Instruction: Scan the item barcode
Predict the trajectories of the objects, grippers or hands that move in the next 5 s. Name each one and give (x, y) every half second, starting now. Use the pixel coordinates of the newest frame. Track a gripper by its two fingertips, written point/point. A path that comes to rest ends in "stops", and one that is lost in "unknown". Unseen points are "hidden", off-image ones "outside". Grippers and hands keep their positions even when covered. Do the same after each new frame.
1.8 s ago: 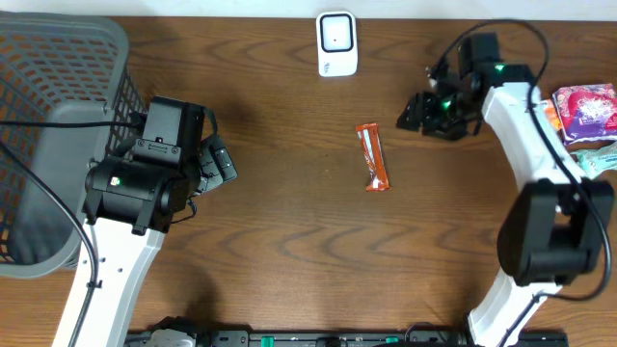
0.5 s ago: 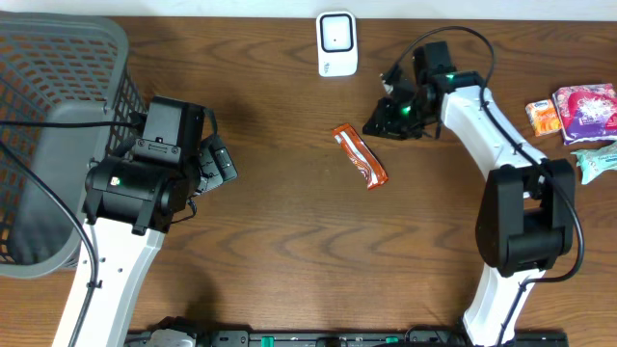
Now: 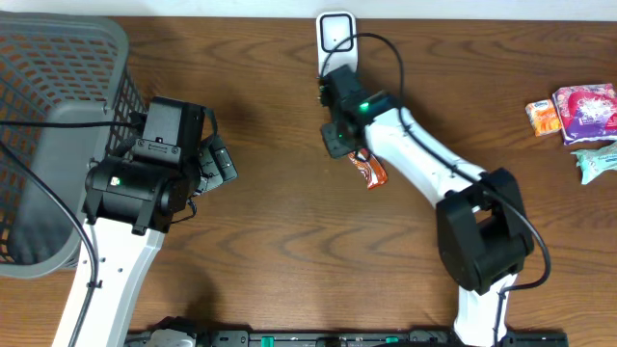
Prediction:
red-orange snack bar: (360, 156) (361, 155) (359, 155) (356, 157) (356, 166) (381, 168) (401, 170) (400, 170) (398, 170) (394, 166) (373, 136)
right gripper: (339, 156)/(355, 141) (345, 164)/(364, 147) (347, 164)/(363, 150) (347, 163)/(360, 152) (346, 159)/(354, 155) (376, 157)/(378, 152) (398, 155)/(398, 150) (394, 162)/(401, 157) (391, 168)/(404, 165) (385, 170)/(401, 167) (367, 145)/(376, 142)

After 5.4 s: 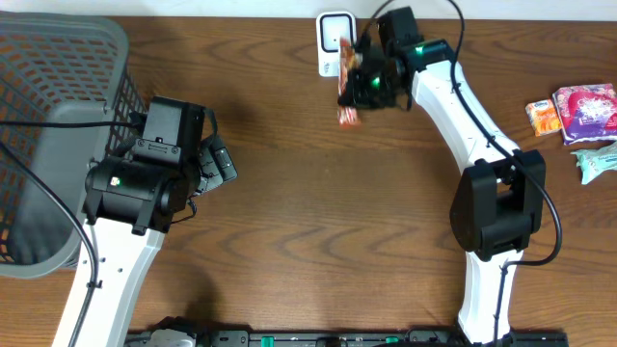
red-orange snack bar: (347, 83) (343, 36) (341, 33) (373, 25) (461, 55) (560, 94) (565, 90) (553, 81) stops
right gripper: (341, 102)/(343, 93) (335, 55)/(337, 45) (331, 51)/(334, 42) (365, 32)/(368, 24) (456, 51)/(460, 45) (558, 79)/(564, 75) (575, 70)/(596, 81) (554, 81)/(591, 99) (507, 134)/(554, 145) (460, 188)/(516, 191) (451, 202)/(509, 205)

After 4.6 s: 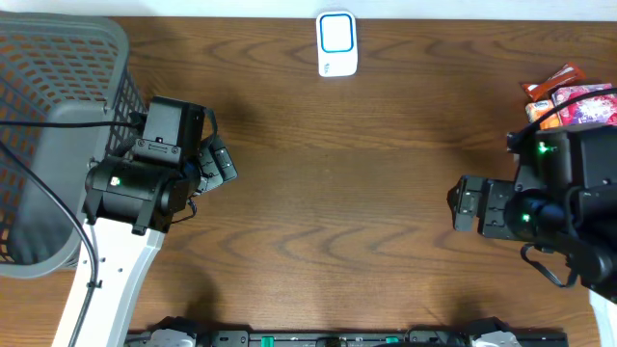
right gripper: (451, 199)/(509, 200) (451, 203)/(509, 206) (448, 196)/(506, 199) (444, 185)/(503, 189) (452, 193)/(513, 194) (449, 195)/(508, 193) (445, 195)/(501, 192) (441, 196)/(496, 194) stops

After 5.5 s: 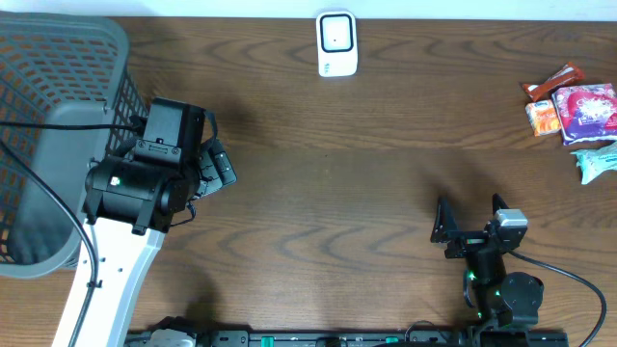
left gripper: (166, 177)/(218, 154) (167, 196)/(221, 176) (170, 209)/(226, 197) (170, 201)/(227, 198) (171, 189)/(226, 192) (176, 191)/(230, 200) (174, 192)/(228, 199) stops

